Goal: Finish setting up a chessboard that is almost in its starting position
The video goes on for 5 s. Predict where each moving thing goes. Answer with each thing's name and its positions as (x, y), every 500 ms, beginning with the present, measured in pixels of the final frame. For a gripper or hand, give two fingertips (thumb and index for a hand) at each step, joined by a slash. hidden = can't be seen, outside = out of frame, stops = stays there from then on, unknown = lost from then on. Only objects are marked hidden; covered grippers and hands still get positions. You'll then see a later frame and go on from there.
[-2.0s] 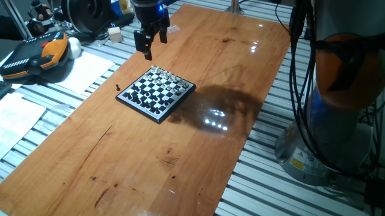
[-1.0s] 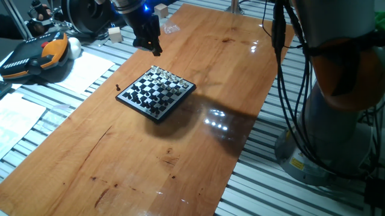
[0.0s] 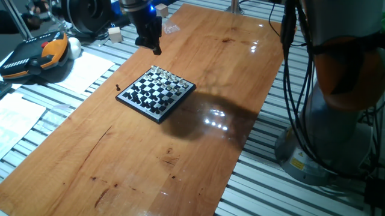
black robot gripper: (157, 55)/(159, 52) (156, 55)/(159, 52) (145, 55)/(147, 52) (132, 54)/(134, 51) (120, 54)/(122, 51) (117, 53)/(120, 50) (116, 54)/(119, 51) (114, 59)/(117, 56) (111, 66)/(117, 61) (112, 73)/(118, 68) (112, 77)/(118, 71)
operator's hand: (40, 20)/(37, 14) (37, 10)/(33, 5) (36, 7)/(32, 2) (34, 8)/(30, 3) (31, 8)/(27, 4) (27, 6)/(23, 2) (26, 5)/(23, 1) (28, 8)/(24, 3) (30, 11)/(26, 6) (33, 16)/(29, 10) (33, 16)/(29, 10)

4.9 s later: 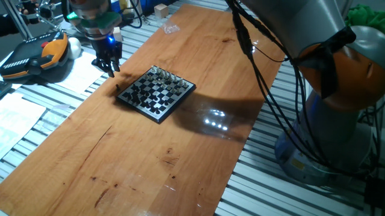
black robot gripper: (112, 77)/(119, 71) (112, 77)/(118, 71) (112, 79)/(118, 74) (112, 86)/(119, 80) (114, 88)/(120, 83) (115, 88)/(120, 84) (115, 87)/(118, 84) (114, 83)/(117, 80) (117, 85)/(119, 82) (120, 88)/(122, 86) (122, 91)/(124, 88)
operator's hand: (34, 17)/(30, 11) (31, 11)/(27, 5) (29, 9)/(26, 4) (30, 11)/(26, 6) (31, 13)/(28, 8) (31, 13)/(28, 8) (31, 13)/(27, 7) (29, 10)/(25, 5) (28, 11)/(24, 5) stops

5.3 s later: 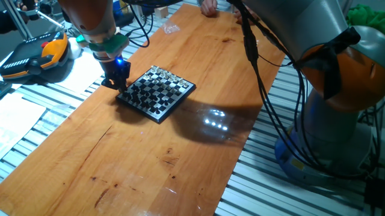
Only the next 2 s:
black robot gripper: (123, 92)/(125, 89) (122, 93)/(127, 89) (119, 93)/(126, 87) (118, 80)/(122, 76) (120, 69)/(123, 66)
operator's hand: (28, 14)/(25, 9) (28, 14)/(25, 9) (27, 13)/(24, 7) (26, 7)/(22, 3) (25, 4)/(22, 1)

